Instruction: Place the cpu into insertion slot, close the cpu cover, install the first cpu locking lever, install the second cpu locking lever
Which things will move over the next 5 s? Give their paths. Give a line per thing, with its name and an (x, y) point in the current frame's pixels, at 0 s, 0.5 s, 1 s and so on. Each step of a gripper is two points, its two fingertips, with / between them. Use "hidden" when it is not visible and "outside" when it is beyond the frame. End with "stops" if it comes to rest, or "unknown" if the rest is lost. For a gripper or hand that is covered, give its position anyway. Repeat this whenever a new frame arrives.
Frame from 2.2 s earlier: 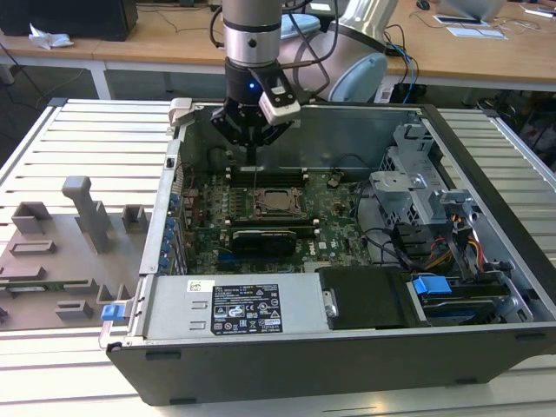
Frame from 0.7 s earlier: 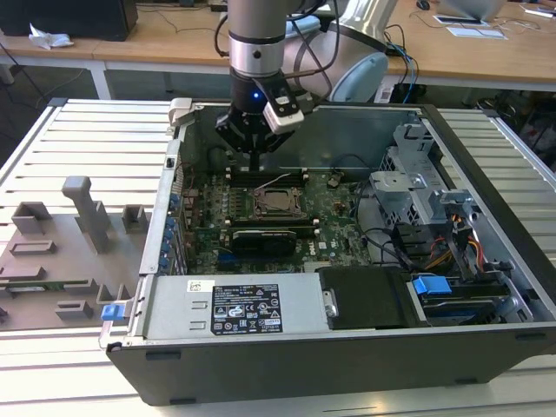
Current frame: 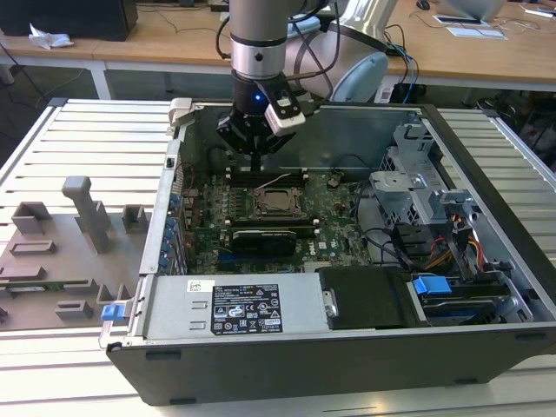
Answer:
gripper: (257, 171)/(256, 171) (258, 172)/(258, 172) (259, 173)/(259, 173) (260, 175)/(259, 175) (260, 178)/(259, 178) (263, 180)/(262, 180) (269, 181)/(268, 181) (272, 182)/(272, 182) (273, 181)/(273, 181) (275, 182)/(275, 182) (277, 185)/(277, 185)

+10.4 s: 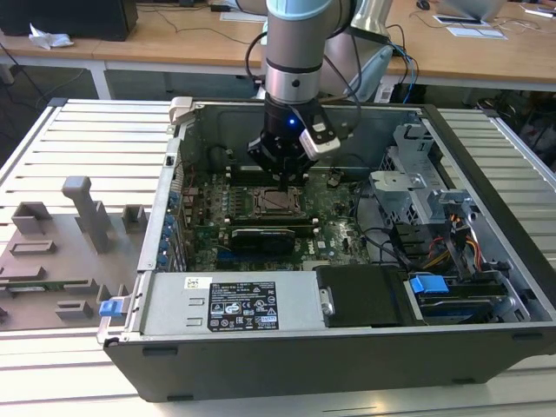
gripper: (283, 190)/(283, 190) (284, 188)/(283, 188) (284, 187)/(284, 187) (285, 183)/(284, 183) (285, 181)/(284, 181) (285, 178)/(285, 178) (285, 176)/(285, 176) (285, 176)/(285, 176) (285, 176)/(285, 176) (286, 178)/(285, 178) (286, 182)/(286, 182)

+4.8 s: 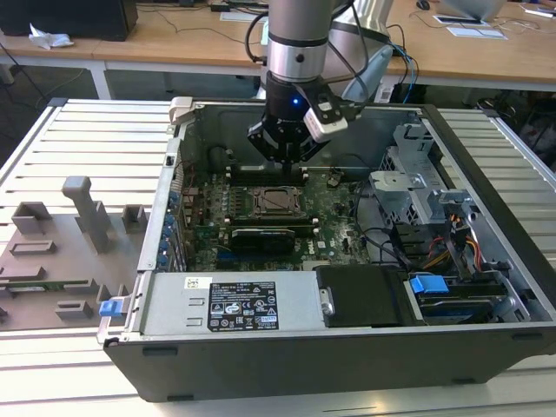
gripper: (286, 180)/(286, 180) (287, 186)/(286, 186) (287, 190)/(287, 190) (288, 196)/(287, 196) (287, 197)/(286, 197) (282, 201)/(282, 201) (275, 205)/(274, 205) (269, 210)/(269, 210) (264, 215)/(263, 215) (260, 215)/(260, 215) (253, 215)/(253, 215)

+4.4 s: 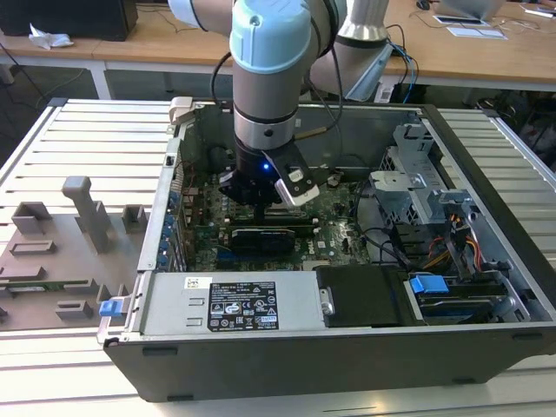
gripper: (261, 215)/(261, 215) (255, 215)/(255, 215) (250, 215)/(250, 215) (249, 213)/(249, 213) (249, 214)/(249, 214) (249, 216)/(249, 216) (249, 215)/(249, 215) (249, 207)/(249, 207) (259, 205)/(259, 205) (273, 205)/(272, 205) (279, 202)/(278, 202)

